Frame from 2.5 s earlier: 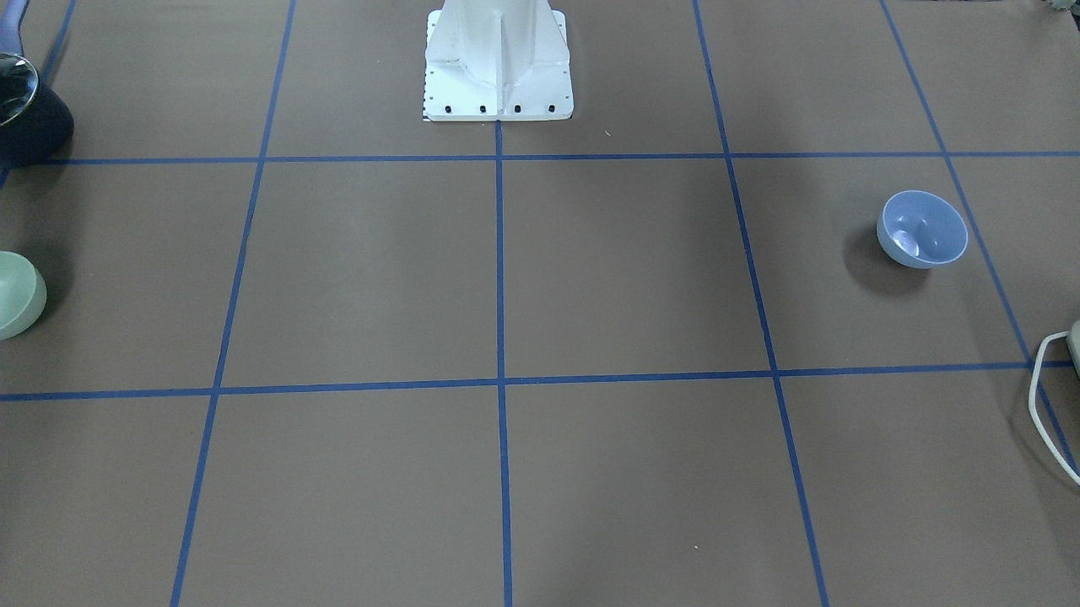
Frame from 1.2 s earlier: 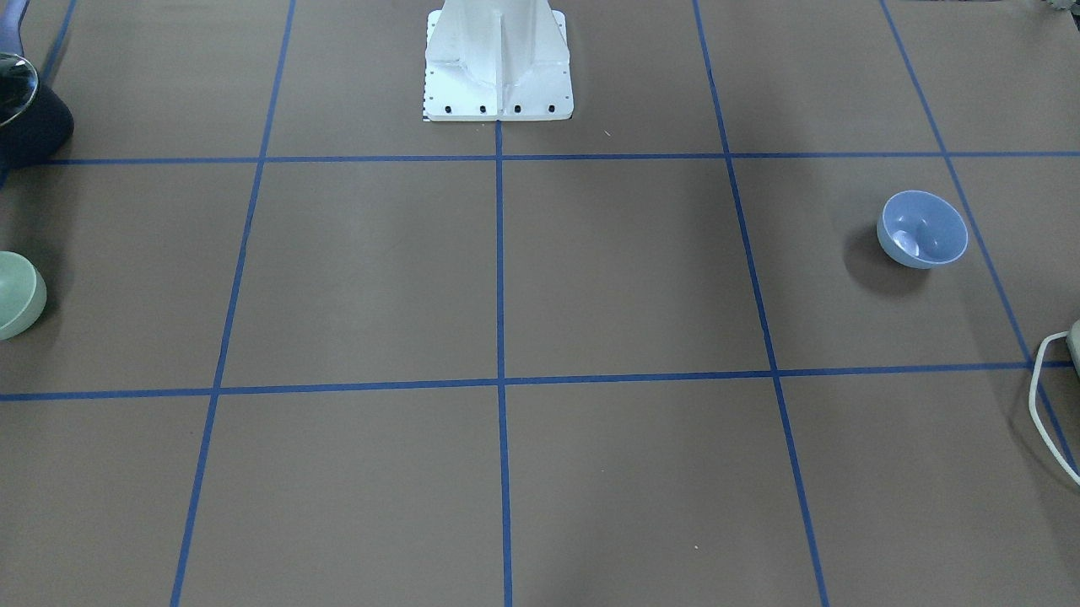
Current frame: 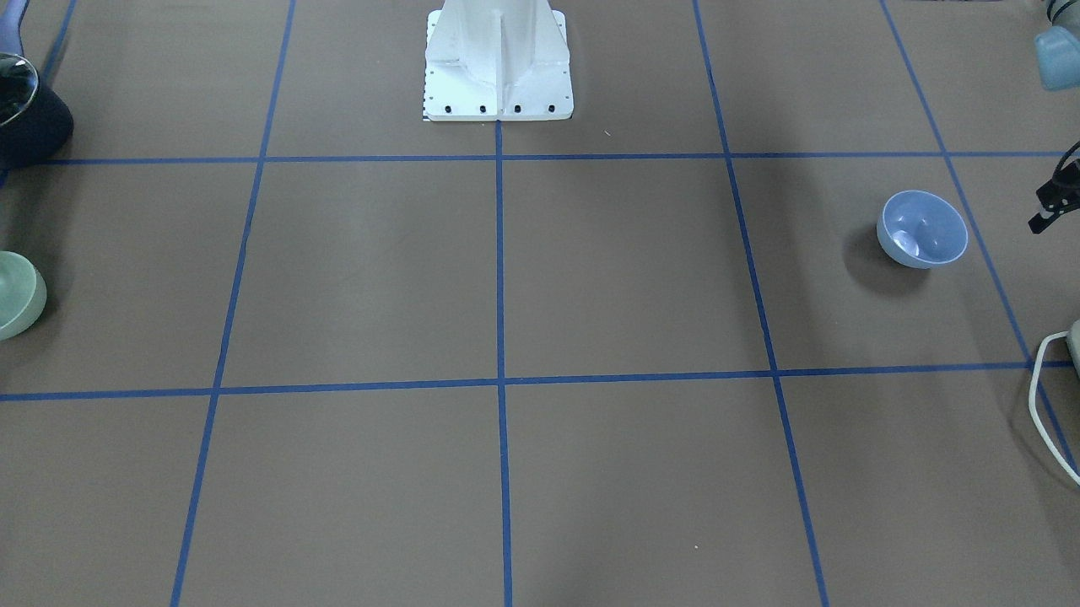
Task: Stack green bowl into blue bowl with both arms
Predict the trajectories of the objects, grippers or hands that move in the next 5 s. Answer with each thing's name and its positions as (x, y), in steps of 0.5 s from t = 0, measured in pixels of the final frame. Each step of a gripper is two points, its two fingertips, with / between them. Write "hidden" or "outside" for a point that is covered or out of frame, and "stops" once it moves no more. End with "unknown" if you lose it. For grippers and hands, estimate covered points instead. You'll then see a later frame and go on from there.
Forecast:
blue bowl: (921, 229) (921, 229) (921, 229) (921, 229) (921, 229) (921, 229) (921, 229) (920, 233) (904, 236) (851, 234) (798, 233)
green bowl: (2, 295) (2, 295) (2, 295) (2, 295) (2, 295) (2, 295) (2, 295) (1, 306) (7, 317) (32, 330) (56, 343)
robot's left gripper: outside/(1024, 237) (1055, 263)/(996, 254) (1025, 265)/(969, 255) (1006, 251)/(953, 241) (988, 249)/(936, 240) (990, 249)/(938, 240) (984, 250)/(935, 242) (964, 251)/(945, 248) (955, 251)/(951, 250) (919, 243)/(916, 242) (843, 244)/(840, 244)
robot's right gripper: outside outside outside outside outside outside outside outside outside outside (20, 349)/(17, 350)

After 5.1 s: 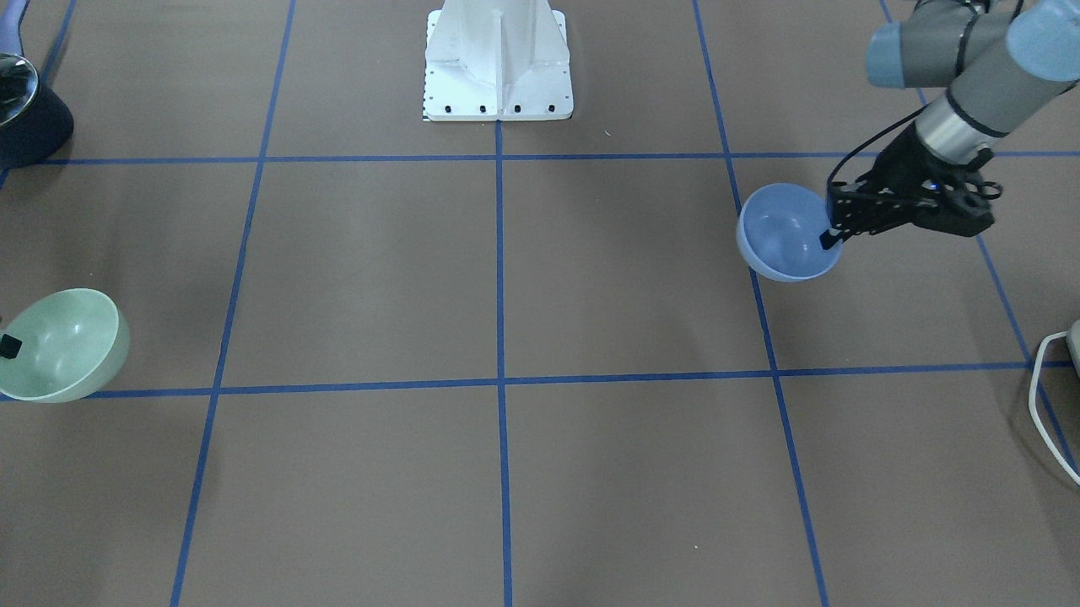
blue bowl: (788, 233) (636, 236) (553, 254) (511, 279) (503, 278) (496, 276) stops
green bowl: (61, 346) (134, 338) (203, 331) (270, 324) (276, 324) (280, 324) (306, 315) (356, 296) (401, 278) (442, 260) (483, 241)
robot's left gripper: (814, 248)/(811, 248) (638, 246)/(635, 246) (577, 260)/(574, 260) (557, 286)/(555, 286) (544, 283)/(541, 283) (540, 282)/(537, 282) (549, 280)/(520, 280) (626, 270)/(565, 264) (801, 260)/(733, 245) (997, 247)/(923, 227) outside/(1010, 203)
robot's right gripper: (36, 348)/(33, 349) (120, 339)/(117, 339) (211, 331)/(208, 332) (233, 330)/(229, 330) (239, 330)/(236, 331) (241, 330)/(237, 331) (245, 329)/(242, 330) (295, 314)/(292, 314) (375, 280)/(372, 280) (433, 255)/(430, 255) (453, 245)/(450, 245)

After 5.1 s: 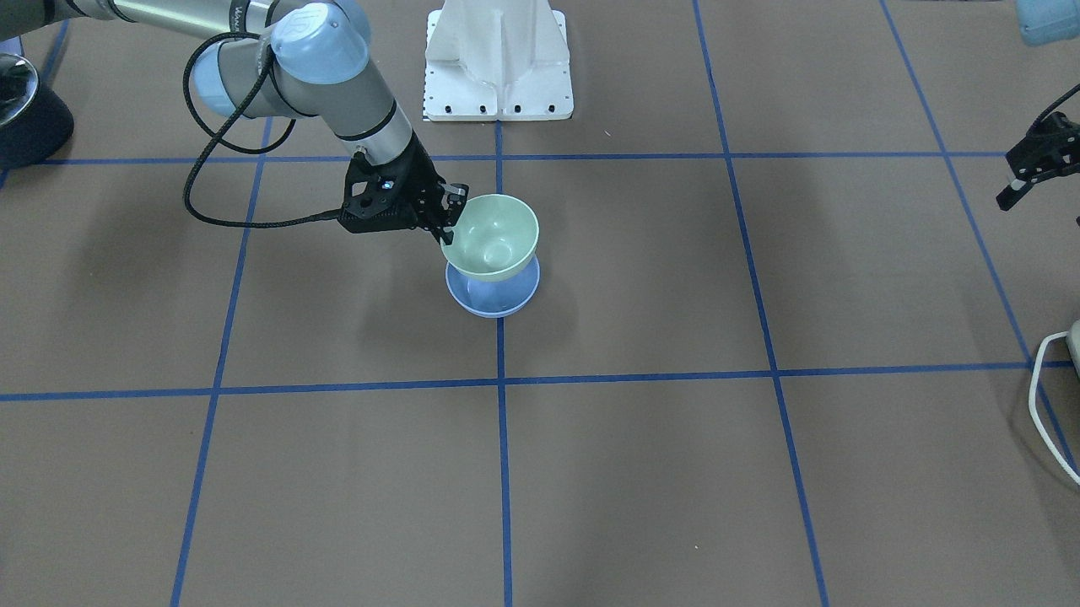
green bowl: (491, 238) (491, 248) (491, 258) (491, 268) stops
robot's left gripper: outside/(1022, 198) outside/(1062, 181) outside outside outside outside outside outside outside outside outside
robot's right gripper: (454, 245)/(451, 245) (453, 257)/(450, 257) (451, 273)/(448, 273) (452, 278)/(449, 278) (454, 277)/(451, 277) (457, 274)/(454, 274) (457, 273)/(454, 273) (459, 273)/(454, 273) (476, 275)/(441, 278) (462, 289)/(404, 295) (338, 344)/(271, 353)

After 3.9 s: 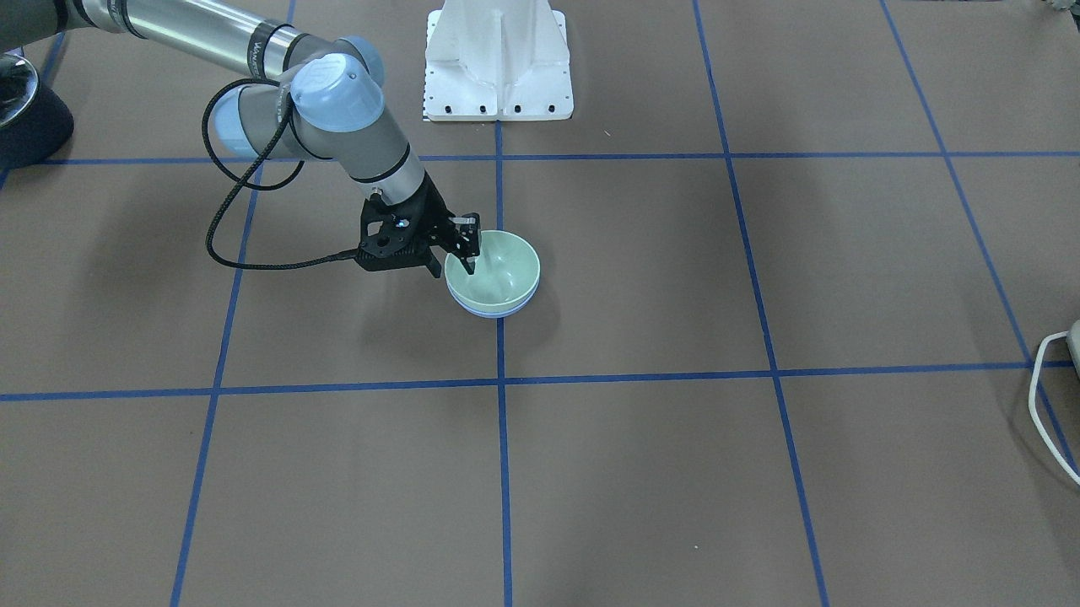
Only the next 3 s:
robot's right gripper: (472, 275)/(447, 277) (475, 281)/(418, 286) (385, 328)/(322, 334) (201, 386)/(125, 400) outside outside outside

